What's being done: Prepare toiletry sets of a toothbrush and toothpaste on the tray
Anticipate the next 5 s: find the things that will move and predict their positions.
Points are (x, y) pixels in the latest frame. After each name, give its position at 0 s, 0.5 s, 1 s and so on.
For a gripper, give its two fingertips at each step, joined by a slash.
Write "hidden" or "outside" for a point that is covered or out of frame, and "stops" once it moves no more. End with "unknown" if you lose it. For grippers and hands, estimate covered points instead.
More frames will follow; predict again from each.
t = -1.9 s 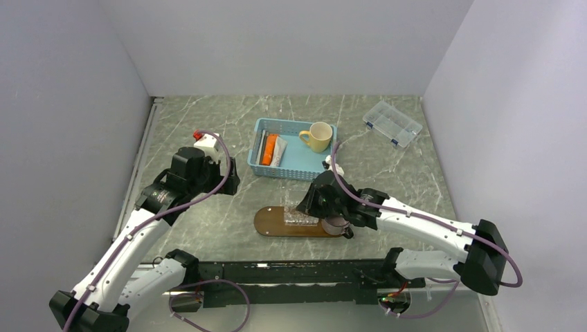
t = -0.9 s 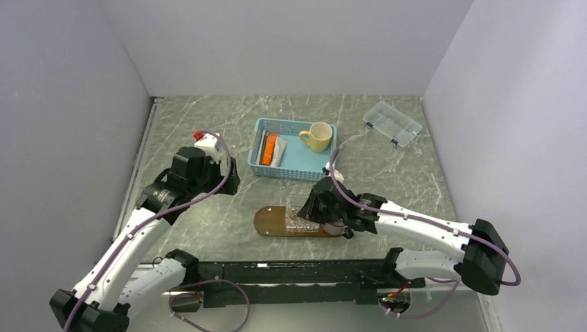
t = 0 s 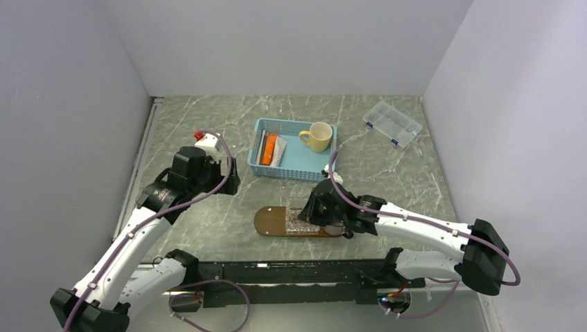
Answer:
robot's right gripper: (299, 217)/(302, 218) (298, 216)/(305, 217) (300, 214)/(308, 215) (302, 204)/(312, 206) (310, 173)/(321, 174) (329, 149)/(341, 151) (310, 131)/(321, 134) (308, 126)/(317, 130) (308, 122)/(316, 126) (310, 125)/(316, 129) (310, 130)/(314, 132)

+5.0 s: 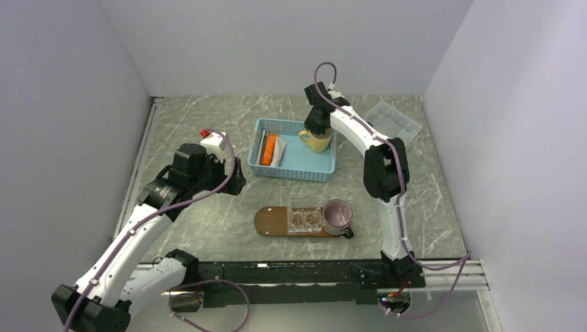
yellow mug: (317, 138) (319, 141) (318, 138) (306, 138) (285, 149) (269, 170) (265, 190) (263, 205) (265, 212) (269, 215) (270, 215)
robot's left gripper: (220, 175)/(245, 181) (220, 175)/(245, 181) (220, 175)/(245, 181) (218, 174)/(243, 180) (205, 171)/(233, 175) (188, 169)/(218, 169) (168, 172)/(200, 166) stops
robot's right gripper: (310, 130)/(313, 132) (313, 132)/(314, 133) (312, 130)/(314, 131) (298, 130)/(300, 130) (278, 142)/(279, 141) (259, 168)/(260, 167) (251, 190)/(253, 189) (253, 204)/(255, 203) (255, 211)/(257, 210) (260, 216)/(262, 215) (260, 215)/(263, 213)

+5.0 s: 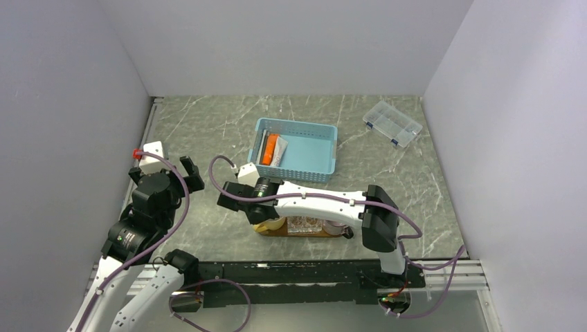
white toothpaste tube with red cap: (279, 152) (279, 152) (279, 152) (279, 152) (279, 152) (279, 152) (279, 152) (279, 152) (280, 153) (285, 156) (293, 158)
robot's left gripper: (164, 173)/(196, 166) (164, 174)/(196, 166) (166, 173)/(198, 166) (179, 172)/(210, 168) (197, 174)/(226, 174) stops
robot's right gripper: (260, 215)/(264, 213) (257, 212)/(266, 208) (263, 194)/(275, 191) (295, 172)/(308, 170) (296, 149)/(310, 148) (276, 141)/(292, 140) (272, 143)/(288, 144) (271, 148)/(286, 149) (275, 149)/(285, 149) (283, 150)/(290, 150) (294, 153)/(297, 153)

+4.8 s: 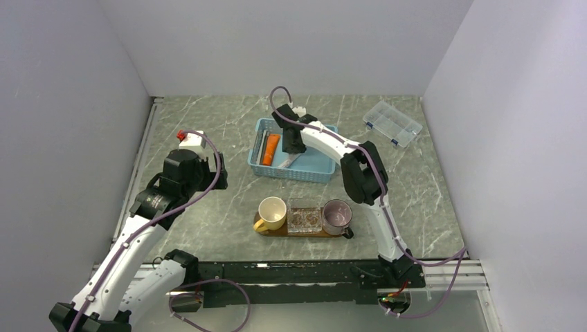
white toothpaste tube with red cap: (292, 158) (294, 160) (294, 151) (291, 144) (275, 144) (268, 149) (263, 153) (258, 157) (258, 165) (261, 176) (270, 190)
robot's left gripper: (197, 173)/(226, 173) (197, 173)/(226, 173) (198, 173)/(226, 173) (206, 171)/(233, 173) (233, 172)/(253, 181) (245, 176)/(259, 186) (251, 177)/(261, 189) (255, 183)/(258, 188) (253, 185)/(257, 189) (248, 196)/(253, 201) (255, 208)/(259, 215)
robot's right gripper: (290, 152)/(297, 152) (297, 154)/(297, 154) (298, 144)/(299, 144) (302, 126)/(302, 126) (280, 131)/(281, 130) (274, 139)/(274, 139) (263, 147)/(263, 147) (261, 148)/(262, 147) (265, 150)/(274, 147) (290, 139)/(306, 136) (289, 164)/(302, 161)

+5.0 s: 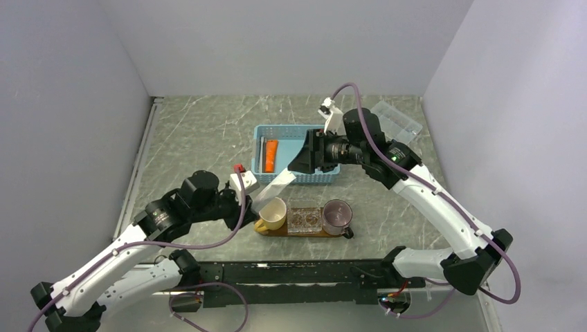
white toothpaste tube with red cap: (271, 192) (272, 193) (273, 194) (274, 193) (274, 193) (276, 194) (286, 189) (304, 189) (311, 193) stops
robot's left gripper: (255, 209)/(259, 216) (257, 209)/(261, 217) (255, 208)/(260, 216) (255, 208)/(259, 216) (256, 207)/(260, 215) (255, 205)/(262, 217) (252, 199)/(264, 220) (243, 190)/(263, 213) (223, 177)/(248, 194) stops
robot's right gripper: (288, 167)/(301, 164) (277, 183)/(286, 182) (277, 186)/(281, 186) (278, 187)/(281, 187) (281, 186)/(282, 186) (283, 187)/(283, 187) (294, 181)/(294, 181) (315, 182)/(315, 182) (319, 185)/(320, 185) (316, 188)/(317, 188) (314, 191)/(315, 190)

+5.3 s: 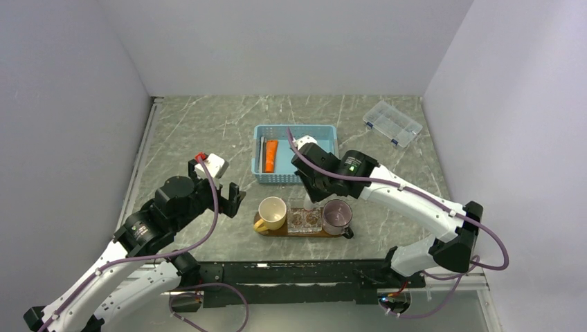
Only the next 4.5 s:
robot's left gripper: (220, 177)/(245, 192) (220, 177)/(246, 192) (220, 177)/(246, 192) (221, 177)/(246, 192) (220, 177)/(246, 192) (220, 177)/(246, 192) (226, 174)/(252, 188) (249, 149)/(275, 162) (266, 143)/(289, 152) (268, 152)/(285, 156)
robot's right gripper: (313, 193)/(313, 193) (312, 198)/(313, 198) (312, 201)/(313, 201) (312, 202)/(313, 201) (307, 201)/(315, 198) (301, 179)/(313, 174) (295, 161)/(308, 157) (321, 157)/(334, 155) (337, 163)/(350, 162) (343, 162)/(356, 162)

